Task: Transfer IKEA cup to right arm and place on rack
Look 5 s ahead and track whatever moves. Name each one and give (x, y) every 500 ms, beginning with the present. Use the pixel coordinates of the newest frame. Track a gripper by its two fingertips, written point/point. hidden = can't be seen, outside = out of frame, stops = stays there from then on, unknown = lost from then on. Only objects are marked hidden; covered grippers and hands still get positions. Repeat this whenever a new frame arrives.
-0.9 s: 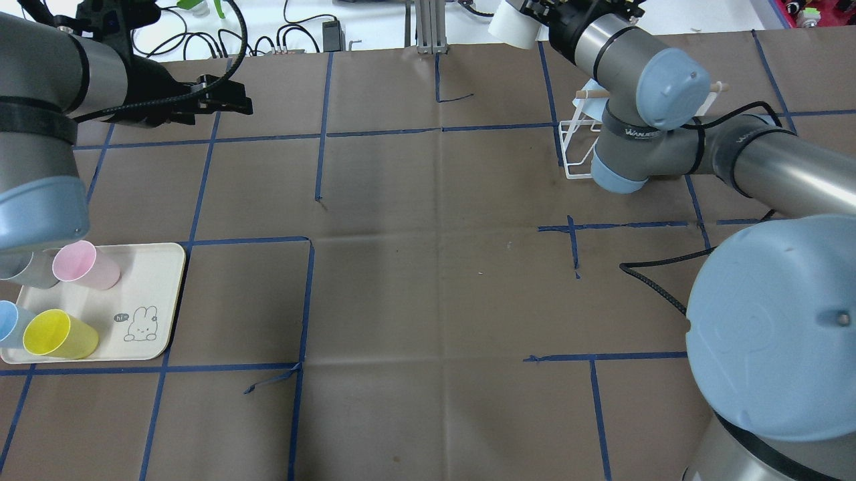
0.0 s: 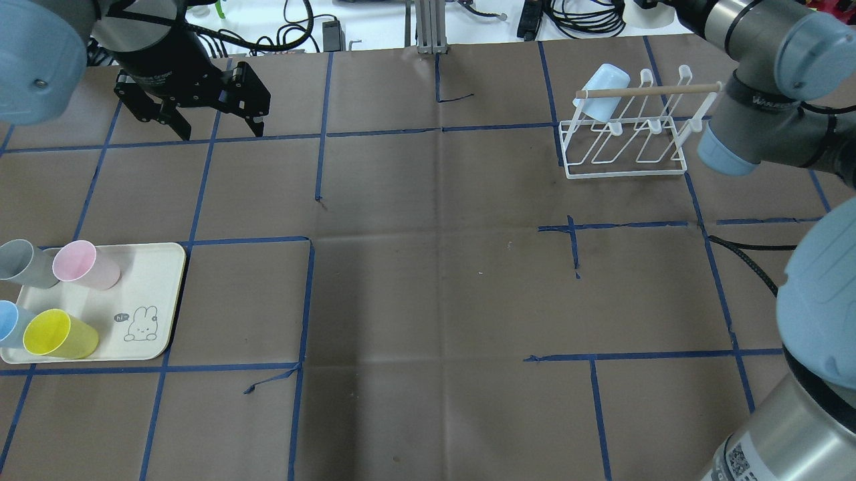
white cup: (651, 9) (685, 13) (701, 29) (697, 36) (693, 44) (689, 52) (683, 64) (677, 80) (674, 87) stops
robot's left gripper: (192, 135)/(258, 132) (191, 161)/(258, 158) (188, 158)/(255, 156) (188, 161)/(255, 159) stops
robot's right gripper: outside outside outside (682, 17)/(717, 11) (678, 25)/(712, 20) (675, 32)/(708, 28) (671, 36)/(716, 30) (677, 22)/(725, 15) outside outside (642, 28)/(693, 39)

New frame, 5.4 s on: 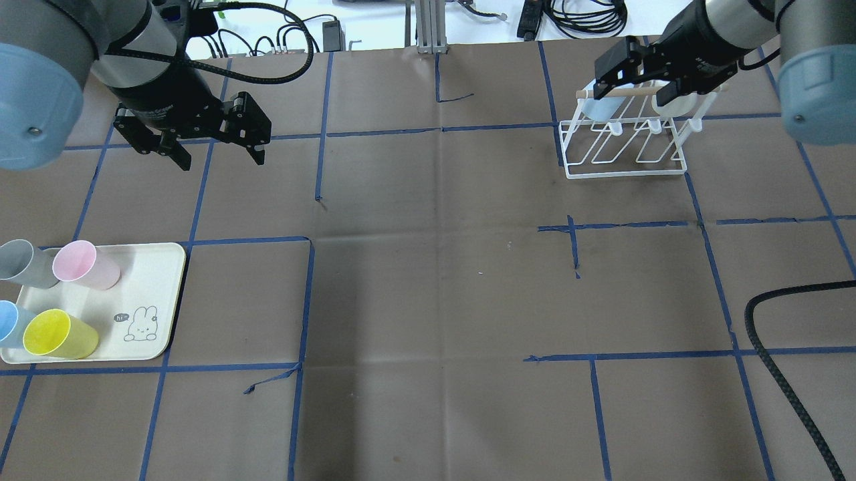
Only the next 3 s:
robot's right gripper: (599, 92)/(656, 99) (580, 177)/(642, 179) (602, 190)/(674, 190) (602, 192)/(677, 191) (591, 195)/(663, 194) stops

